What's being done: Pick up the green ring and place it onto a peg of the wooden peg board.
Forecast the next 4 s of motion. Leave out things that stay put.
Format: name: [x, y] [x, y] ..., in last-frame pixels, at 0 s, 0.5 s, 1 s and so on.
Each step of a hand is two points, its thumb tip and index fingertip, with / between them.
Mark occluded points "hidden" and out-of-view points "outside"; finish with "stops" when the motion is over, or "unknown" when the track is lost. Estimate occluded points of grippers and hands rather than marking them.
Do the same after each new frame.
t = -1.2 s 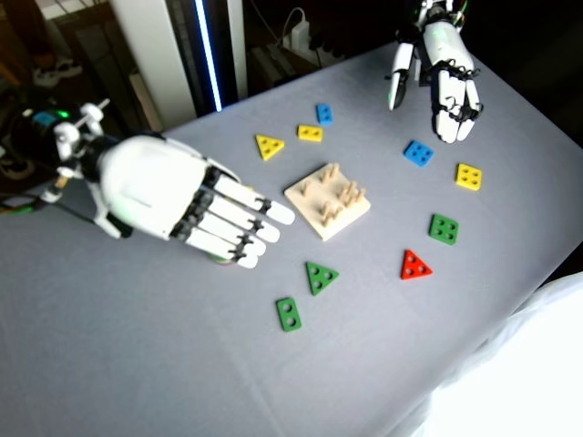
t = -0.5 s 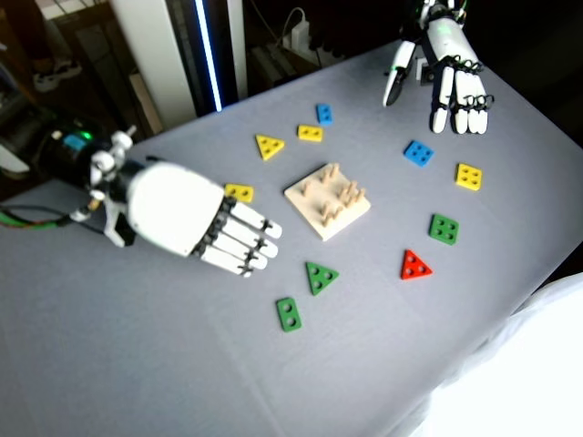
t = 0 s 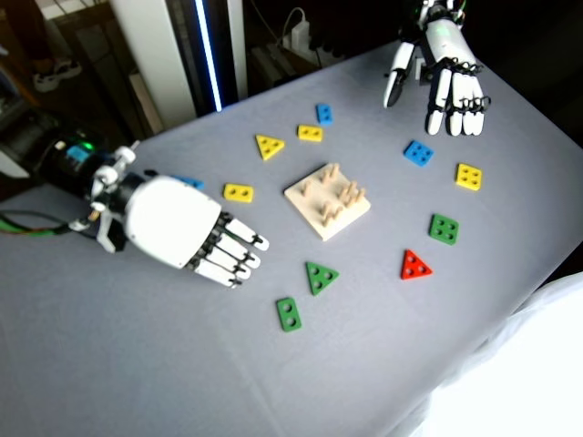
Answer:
left robot hand: [225, 235]/[266, 247] [220, 238]/[251, 254] [225, 235]/[248, 247] [267, 204]/[288, 205] [300, 177]/[320, 175] [303, 180]/[324, 179] [305, 178]/[334, 177] [307, 170]/[345, 167] [305, 163]/[343, 158]
right robot hand: [386, 106]/[432, 134] [382, 109]/[425, 136] [381, 108]/[423, 136] [380, 108]/[422, 136] [379, 109]/[418, 137] [379, 109]/[417, 137] [378, 109]/[417, 137] [382, 107]/[425, 133] [391, 100]/[441, 120]

